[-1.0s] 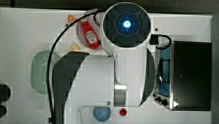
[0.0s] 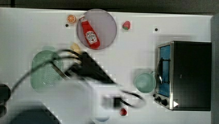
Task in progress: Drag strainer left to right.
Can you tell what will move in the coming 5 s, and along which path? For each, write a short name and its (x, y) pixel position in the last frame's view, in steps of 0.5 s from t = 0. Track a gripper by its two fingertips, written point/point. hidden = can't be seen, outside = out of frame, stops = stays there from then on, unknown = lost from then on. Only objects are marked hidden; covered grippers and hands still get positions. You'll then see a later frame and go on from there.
green oval strainer: (47, 72) (47, 72) (47, 72) (48, 72) (53, 73) (65, 74) (78, 72) (102, 75) (115, 74) (125, 75) (126, 74)
peeled toy banana: (75, 53) (75, 53) (75, 53) (75, 53) (76, 53) (78, 50) (79, 48) (79, 52) stops
gripper: (98, 91)/(80, 71) (57, 90)/(49, 74) (41, 89)/(38, 73) (55, 79)/(55, 66) (63, 79)/(63, 66) (74, 82)/(76, 69) (89, 77)/(91, 64) (110, 81)/(111, 68) (122, 80)/(124, 67) (133, 82)/(134, 68) (127, 80)/(123, 65)

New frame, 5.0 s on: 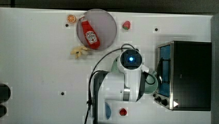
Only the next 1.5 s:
gripper: (128, 78)/(123, 63) (139, 79)/(125, 60) (142, 86)/(122, 66) (139, 86)/(121, 68)

